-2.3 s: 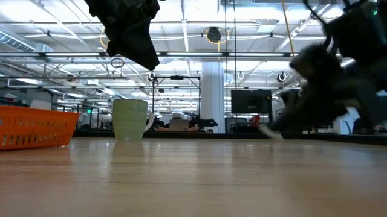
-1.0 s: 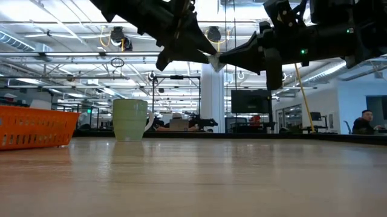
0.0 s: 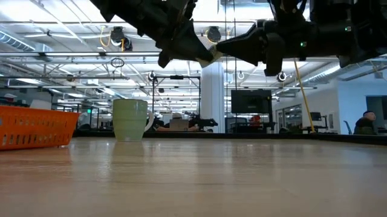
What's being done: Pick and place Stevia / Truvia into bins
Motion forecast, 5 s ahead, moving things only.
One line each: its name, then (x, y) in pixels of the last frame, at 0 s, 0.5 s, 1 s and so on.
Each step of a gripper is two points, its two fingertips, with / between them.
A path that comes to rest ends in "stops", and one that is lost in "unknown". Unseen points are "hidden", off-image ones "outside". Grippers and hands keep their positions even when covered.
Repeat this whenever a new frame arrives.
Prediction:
white sweetener packet: (210, 57) (125, 84) hidden hidden hidden hidden hidden hidden hidden hidden hidden
white and green sweetener packet: hidden hidden hidden hidden hidden hidden hidden (345, 154) (249, 76) (172, 15) (174, 20)
robot's left gripper: (210, 58)/(210, 57) (132, 89)/(132, 89) outside outside (39, 94)/(37, 93) (112, 69)/(112, 68) (118, 66)/(118, 65) (120, 65)/(120, 63) (137, 51)/(135, 49) (161, 38)/(160, 37) (172, 46)/(172, 42)
robot's right gripper: (218, 48)/(219, 47) (222, 70)/(225, 65) (223, 75)/(225, 70) (223, 74)/(225, 70) (223, 45)/(220, 45) outside/(356, 66) outside (352, 156)/(348, 156) (185, 48)/(185, 48) (169, 7)/(170, 10) (169, 15)/(170, 18)

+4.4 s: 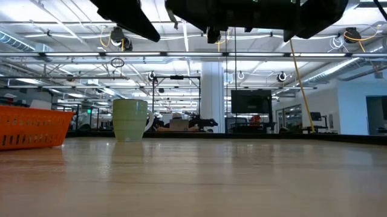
white and green sweetener packet: (172, 14) (173, 19) (160, 84) (146, 146) stops
robot's left gripper: (157, 40)/(157, 38) (166, 51)/(165, 48) (180, 35)/(178, 28) (180, 33)/(179, 29) (178, 35)/(178, 34) (175, 38)/(175, 38) (114, 77)/(114, 77) (112, 70)/(111, 68) (151, 125)/(153, 127) (156, 136)/(158, 137) (155, 140)/(157, 142)
robot's right gripper: (170, 7)/(170, 10) (169, 12)/(170, 16) (169, 15)/(170, 19) (169, 15)/(170, 19) (169, 13)/(169, 16) (169, 22)/(169, 25) (173, 45)/(173, 51) (182, 69)/(182, 74) (190, 89)/(192, 91) (191, 91)/(192, 92) (193, 94)/(194, 94)

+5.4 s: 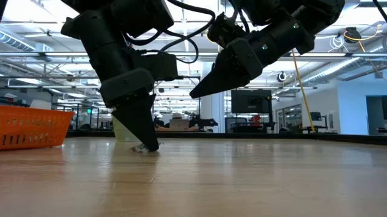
white and green sweetener packet: (146, 146) (118, 117) (90, 88) (64, 75) hidden hidden hidden hidden hidden hidden hidden
robot's left gripper: (154, 144)/(155, 147) (150, 150)/(150, 150) (90, 107)/(90, 107) (70, 67)/(70, 67) (30, 108)/(31, 108) (28, 110)/(28, 110) (64, 37)/(66, 33) outside outside outside (80, 16)/(73, 8)
robot's right gripper: (195, 96)/(195, 96) (208, 113)/(208, 112) (228, 120)/(224, 119) (229, 117)/(227, 118) (227, 116)/(226, 118) (223, 113)/(222, 115) (247, 25)/(244, 35) (297, 6)/(288, 19) (326, 13)/(310, 27) (335, 12)/(318, 25) (329, 15)/(314, 26)

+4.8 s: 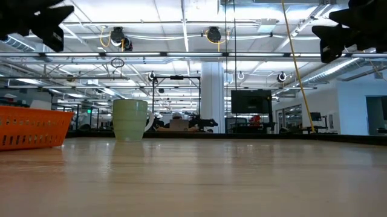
robot's left gripper: outside (90, 44)/(86, 37) (93, 49)/(89, 42) stops
robot's right gripper: (330, 13)/(315, 26) (322, 25)/(310, 33) (319, 41)/(307, 48) (305, 58)/(299, 62) stops

